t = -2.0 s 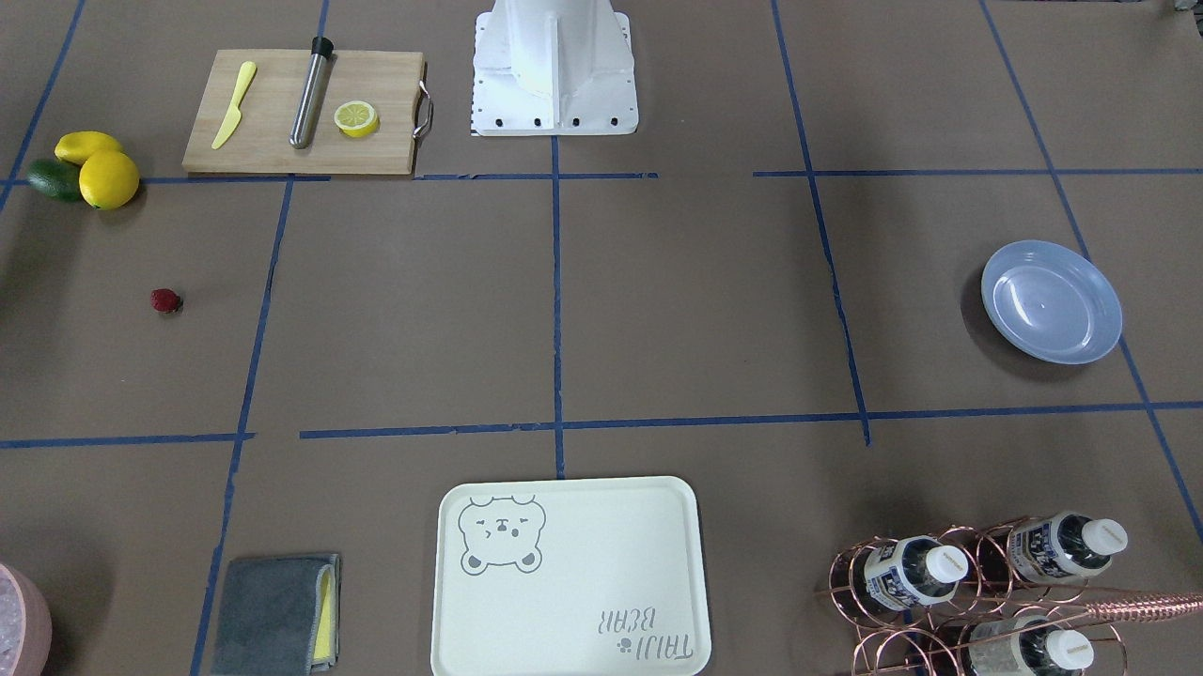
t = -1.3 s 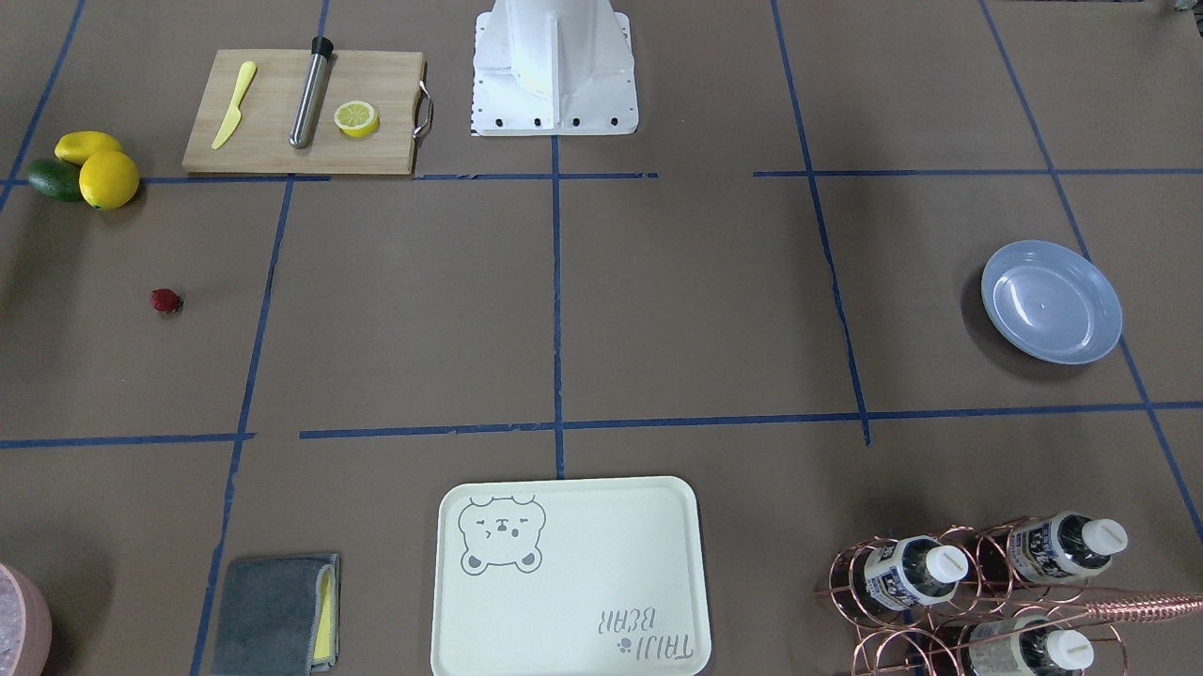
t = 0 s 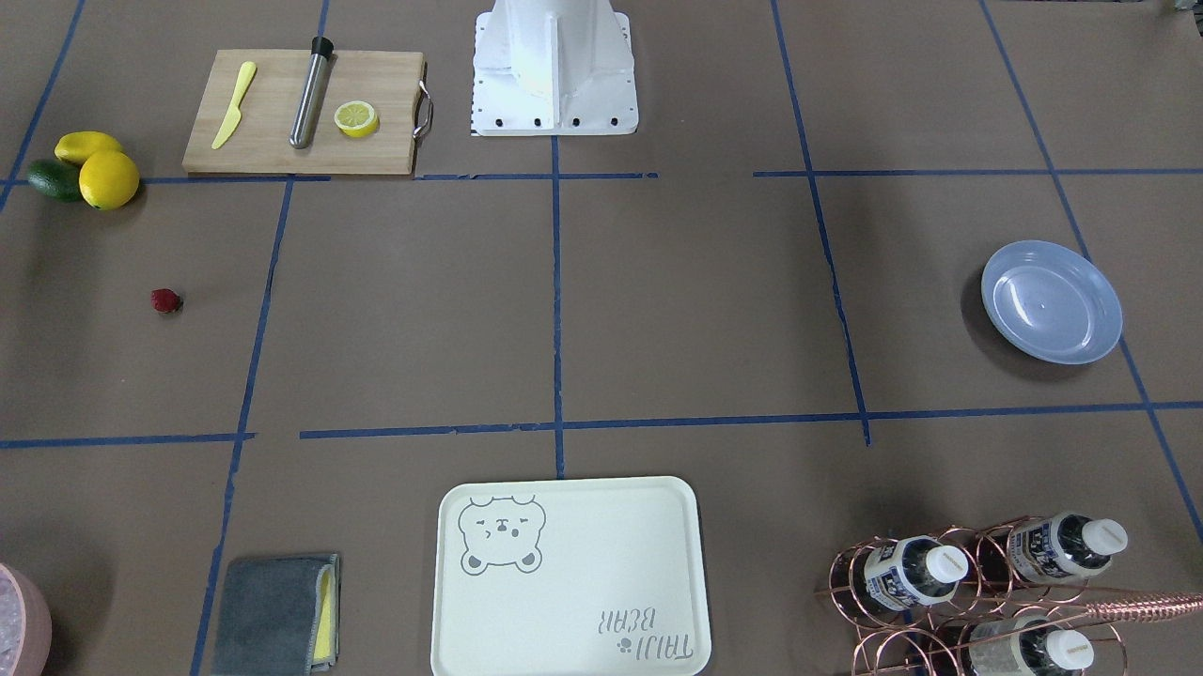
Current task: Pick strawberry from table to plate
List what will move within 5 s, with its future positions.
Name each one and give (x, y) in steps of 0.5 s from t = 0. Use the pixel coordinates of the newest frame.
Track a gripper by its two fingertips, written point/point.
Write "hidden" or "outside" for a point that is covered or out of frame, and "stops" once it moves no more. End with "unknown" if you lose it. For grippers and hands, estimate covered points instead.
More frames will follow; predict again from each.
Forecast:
blue plate: (1051, 300) (1051, 300) (1051, 300) (1051, 300) (1051, 300) (1034, 297) (1017, 295) (959, 294) (844, 297) (731, 294) (619, 291)
robot's left gripper: outside outside outside/(1140, 311) (1138, 333)/(1110, 328) (1137, 318)/(1109, 314) (1122, 312)/(1097, 308) (1100, 311)/(1096, 310) (1058, 303)/(1055, 302) (924, 316)/(921, 314) (677, 315)/(674, 314) (621, 301)/(618, 300)

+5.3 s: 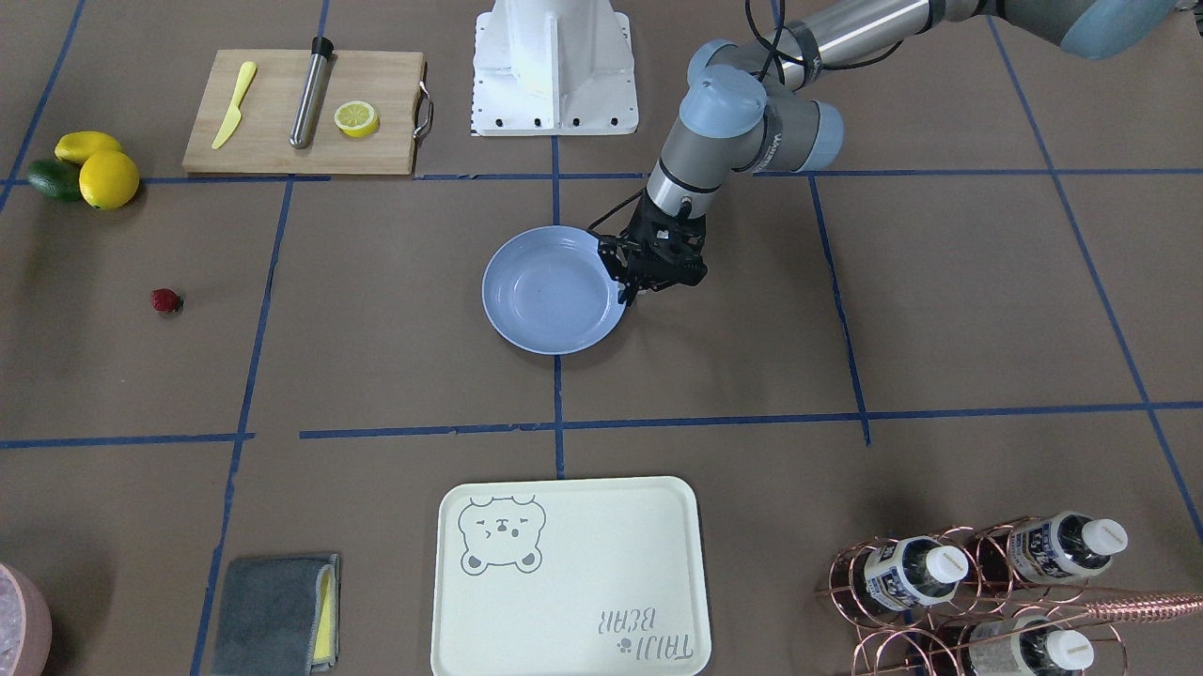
red strawberry: (165, 300) (165, 300) (165, 300) (165, 300) (165, 300) (165, 300) (165, 300) (165, 300) (165, 300) (211, 296) (256, 292)
robot's left gripper: (622, 302)/(620, 302) (635, 305)/(616, 300) (777, 333)/(710, 306) (1153, 366)/(1057, 346) outside outside stops
robot's right gripper: outside outside outside outside (27, 259)/outside (129, 259)/(44, 275) (180, 285)/(105, 296) (182, 302)/(113, 311) (195, 299)/(130, 309) (192, 302)/(148, 309) (215, 297)/(191, 301)

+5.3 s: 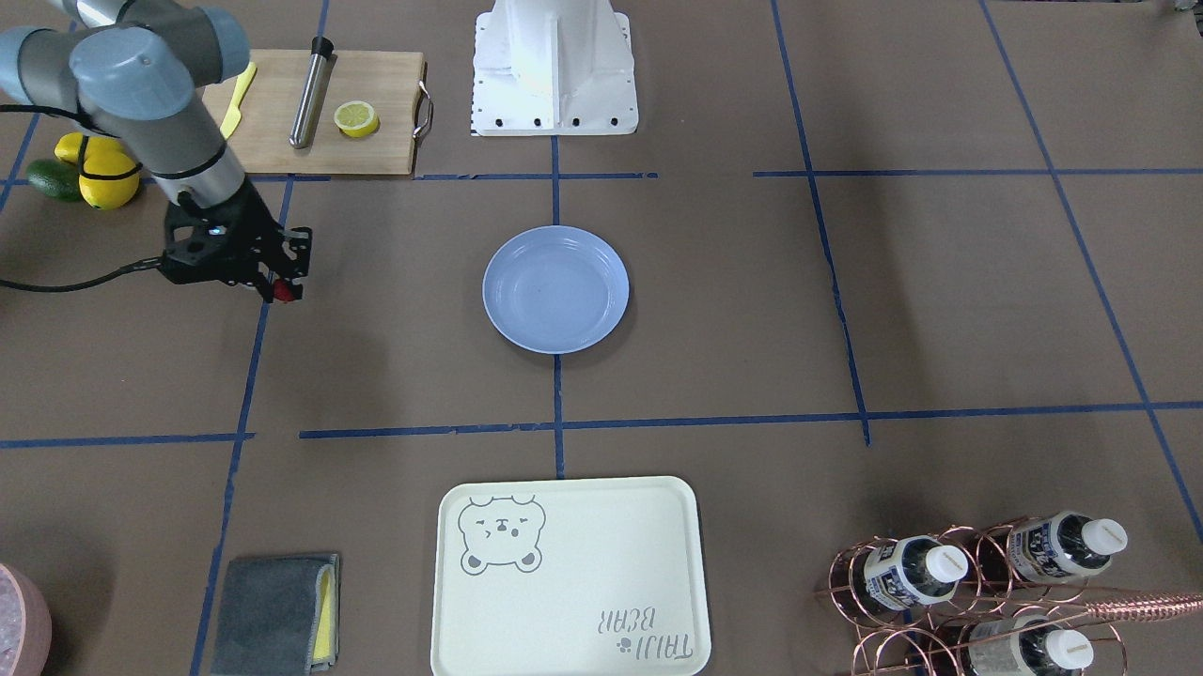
red strawberry: (282, 289) (388, 285) (494, 280) (556, 283) stops
robot's right gripper: (295, 296)/(271, 299) (457, 266)/(433, 266) (548, 279)/(525, 277) (566, 293)/(545, 290) (564, 298)/(543, 296) (579, 297)/(526, 294) (468, 332)/(392, 337) (149, 356)/(55, 377) outside outside outside

